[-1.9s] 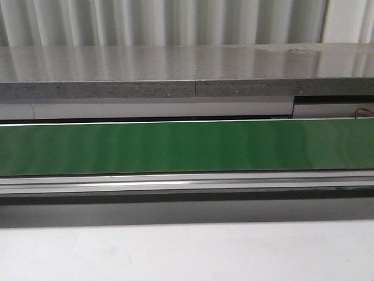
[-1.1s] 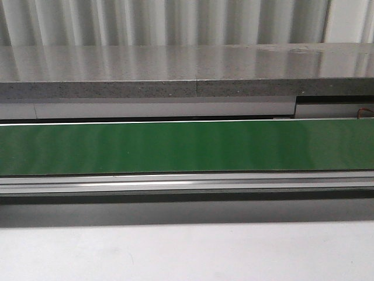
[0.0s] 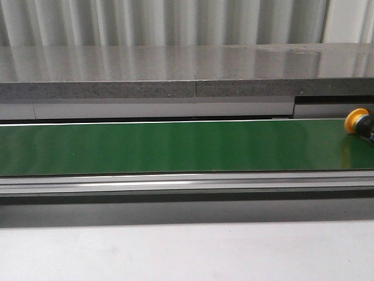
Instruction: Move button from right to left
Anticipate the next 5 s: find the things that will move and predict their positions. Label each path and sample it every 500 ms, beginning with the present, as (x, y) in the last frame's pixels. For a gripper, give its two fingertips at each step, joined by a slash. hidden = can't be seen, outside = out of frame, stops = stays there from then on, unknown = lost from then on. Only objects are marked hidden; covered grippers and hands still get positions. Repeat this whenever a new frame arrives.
push button with yellow cap: (363, 126) (351, 130) (336, 133) (316, 134) (292, 134) (268, 135) (243, 135) (222, 135) (199, 136) (178, 136) (155, 137)
robot's left gripper: outside outside outside outside outside outside outside outside outside outside (7, 93)/(63, 82)

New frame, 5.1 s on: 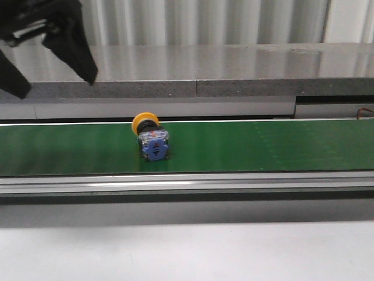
push button with yellow cap: (151, 137) (129, 137) (113, 138) (50, 92) hidden hidden hidden hidden hidden hidden hidden
robot's left gripper: (35, 101)/(88, 91) (103, 127)/(151, 121) (109, 151)/(146, 148) (77, 108)/(97, 109) outside outside outside outside outside outside outside

